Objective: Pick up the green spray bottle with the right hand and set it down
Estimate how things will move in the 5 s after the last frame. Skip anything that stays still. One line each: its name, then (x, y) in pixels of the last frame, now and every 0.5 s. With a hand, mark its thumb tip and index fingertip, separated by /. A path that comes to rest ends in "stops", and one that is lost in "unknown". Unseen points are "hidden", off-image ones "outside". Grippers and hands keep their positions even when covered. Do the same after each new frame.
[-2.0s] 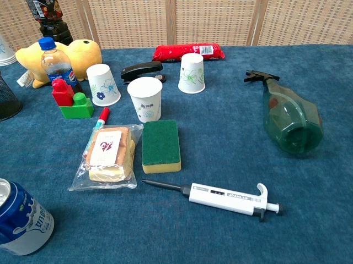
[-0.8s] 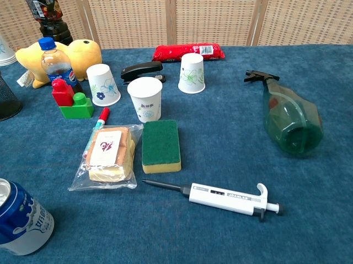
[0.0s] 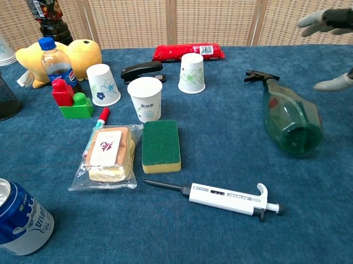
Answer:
green spray bottle: (289, 115) (289, 115) (290, 115) (309, 108) (320, 96) (321, 91) stops
right robot hand: (314, 87)/(297, 25) (272, 102)/(256, 46) (268, 112)/(252, 59) (300, 120)/(283, 67) (331, 112)/(316, 61) (331, 106)/(318, 58) (292, 91)/(283, 48) (286, 84)/(281, 45) (277, 89)/(273, 53) (279, 89)/(275, 55) (281, 89)/(274, 57)

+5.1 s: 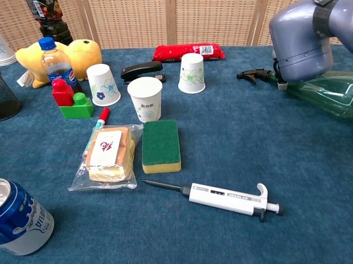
green spray bottle: (321, 91) (322, 91) (320, 95) (309, 88) (302, 64) (296, 39) (293, 35) (294, 45) (292, 53) (291, 60) (296, 64)
right robot hand: (282, 89)/(274, 57) (283, 90)/(277, 58) (280, 90)/(283, 64) (269, 75)/(276, 54) (270, 35)/(287, 23) outside outside (299, 0)/(312, 0) (284, 8)/(302, 1) (281, 21)/(301, 7) (288, 31)/(308, 13)

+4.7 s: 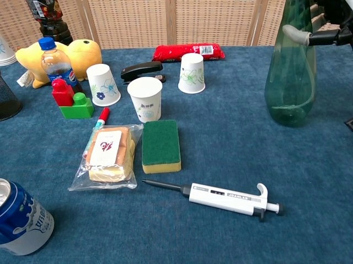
green spray bottle: (292, 64) (300, 64) (304, 64) (306, 63) (308, 63) (310, 63) (313, 63) (314, 63) stops
right robot hand: (283, 28)/(303, 11) (292, 33)/(312, 15) (300, 34)/(322, 15) (303, 34)/(325, 15) (306, 35)/(326, 15) (311, 28)/(319, 12) (321, 13)/(311, 7) (332, 4)/(312, 6) (341, 8)/(320, 11) outside outside

